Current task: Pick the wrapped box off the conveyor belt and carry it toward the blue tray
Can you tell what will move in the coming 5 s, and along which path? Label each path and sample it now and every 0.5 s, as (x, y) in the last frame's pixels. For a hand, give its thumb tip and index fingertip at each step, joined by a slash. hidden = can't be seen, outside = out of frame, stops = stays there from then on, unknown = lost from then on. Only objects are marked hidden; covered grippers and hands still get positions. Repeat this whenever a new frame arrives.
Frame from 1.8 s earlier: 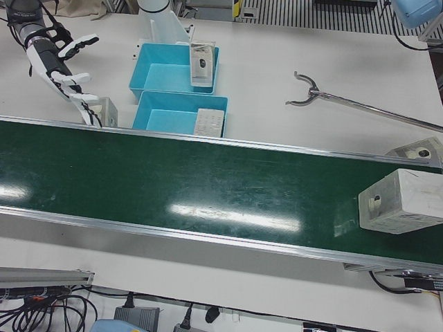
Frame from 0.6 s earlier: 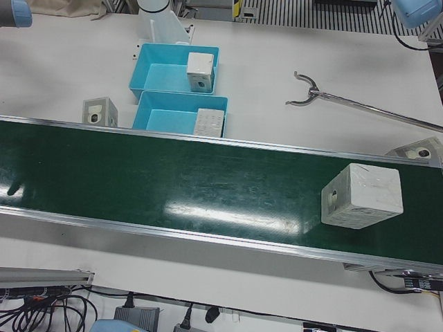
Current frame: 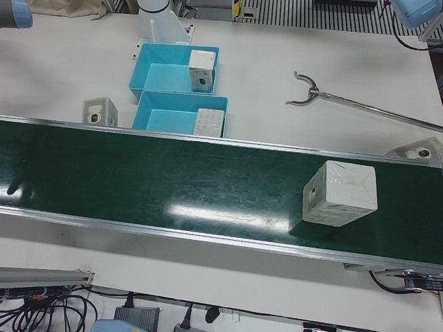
large white wrapped box: (340, 193) (322, 191) (303, 189) (285, 187) (267, 185) (249, 182) (229, 180) (211, 178) (193, 176) (174, 174) (157, 172)

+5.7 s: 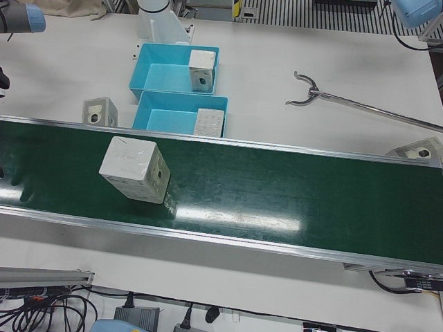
large white wrapped box: (135, 169) (118, 167) (101, 165) (85, 164) (69, 162) (54, 160) (39, 158) (25, 156) (16, 154) (7, 153) (3, 152)
five-fingered robot hand: (3, 96)/(2, 174) (6, 101)/(3, 182) (7, 103)/(3, 185) (9, 105)/(4, 187) (11, 107)/(5, 190) (13, 107)/(8, 190) (15, 108)/(11, 191) (16, 108)/(12, 191) outside outside outside

